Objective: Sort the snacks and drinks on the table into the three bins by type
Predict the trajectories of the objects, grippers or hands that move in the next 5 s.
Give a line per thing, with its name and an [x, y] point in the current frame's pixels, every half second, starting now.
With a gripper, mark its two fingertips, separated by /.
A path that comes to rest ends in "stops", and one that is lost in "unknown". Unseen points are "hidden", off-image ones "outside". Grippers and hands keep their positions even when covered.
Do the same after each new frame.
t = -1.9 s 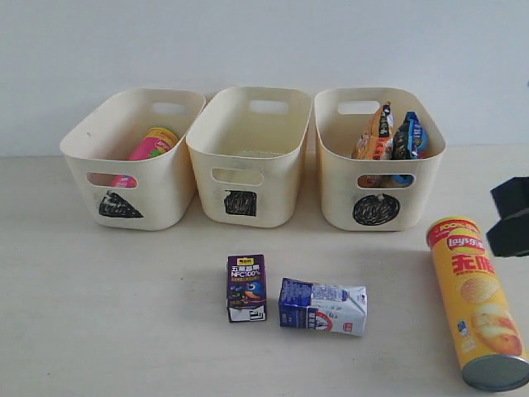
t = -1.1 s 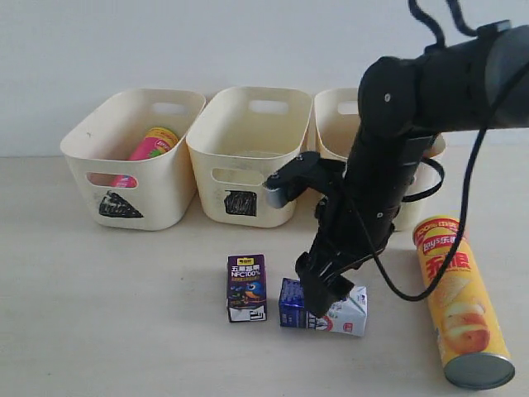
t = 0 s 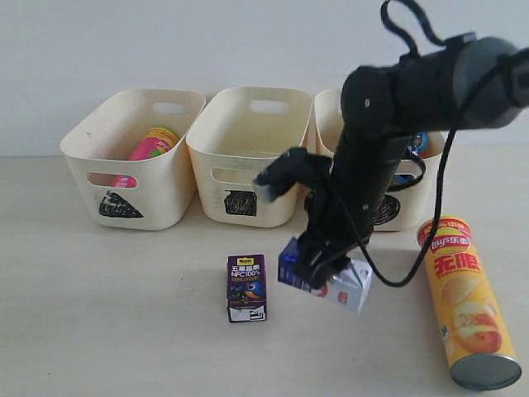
blue and white milk carton: [324, 275] [288, 186] [253, 96] [251, 131] [249, 166] [249, 179] [249, 179] hidden hidden hidden hidden
purple juice box: [246, 288] [246, 288] [246, 288] [246, 288] [246, 288] [246, 288] [246, 288] [246, 288] [246, 288] [247, 288] [248, 263]
robot's right gripper: [302, 247]/[319, 223] [261, 90]/[289, 74] [229, 61]/[259, 52] [223, 67]/[251, 58] [209, 70]/[262, 54] [248, 45]/[251, 44] [268, 129]/[268, 129] [246, 224]/[263, 219] [216, 243]/[277, 238] [213, 251]/[269, 246] [225, 247]/[257, 243]

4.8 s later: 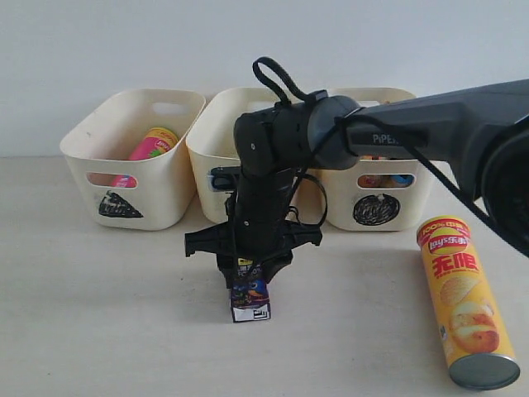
purple juice box: [249, 289] [246, 225] [246, 175] [246, 132] [251, 137] [234, 178] [234, 178] [234, 178] [234, 178] hidden [234, 178]
robot's left gripper: outside outside outside outside outside outside outside outside [31, 143]/[35, 143] [387, 195]/[391, 196] [440, 163]/[445, 164]
robot's right gripper: [224, 248]/[255, 245] [217, 174]/[252, 172] [222, 65]/[255, 67] [222, 80]/[252, 79] [219, 80]/[263, 76] [242, 44]/[267, 40] [327, 93]/[328, 93] [422, 99]/[423, 99] outside outside outside

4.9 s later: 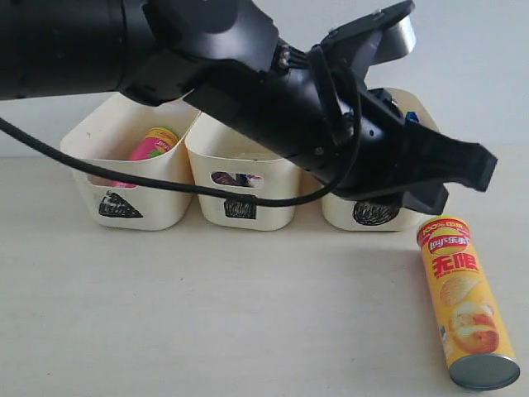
yellow Lay's chip can: [465, 301] [465, 301] [465, 301] [457, 294] [443, 282] [451, 251] [400, 93] [171, 0] [163, 51] [155, 101] [150, 143]
robot's left gripper: [439, 172]/[444, 173] [416, 211]/[488, 218] [432, 252]/[502, 257] [427, 267]/[507, 266] [407, 294]/[462, 290] [420, 233]/[490, 250] [365, 59]/[446, 70] outside [91, 22]/[142, 13] [108, 62]/[152, 59] [100, 70]/[152, 67]
robot's right gripper: outside outside outside outside outside outside outside outside outside [527, 263]/outside [527, 262]/[527, 262]

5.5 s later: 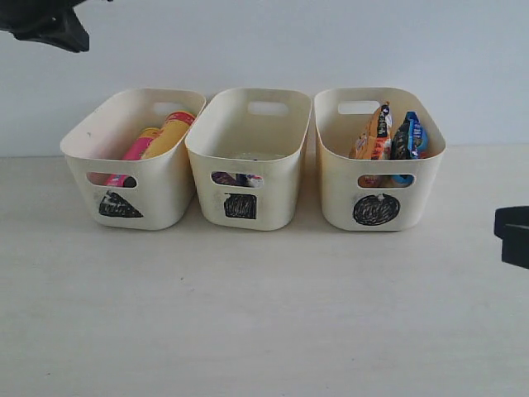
robot's left gripper: [68, 6]/[72, 5] outside outside outside outside outside outside outside stops
robot's right gripper: [495, 181]/[496, 181] [455, 166]/[456, 166] [454, 165]/[455, 164] [454, 164]/[455, 164] [454, 163]/[455, 163] [454, 163]/[455, 163] [454, 163]/[455, 163] [454, 163]/[455, 163] [455, 162]/[456, 162] outside outside

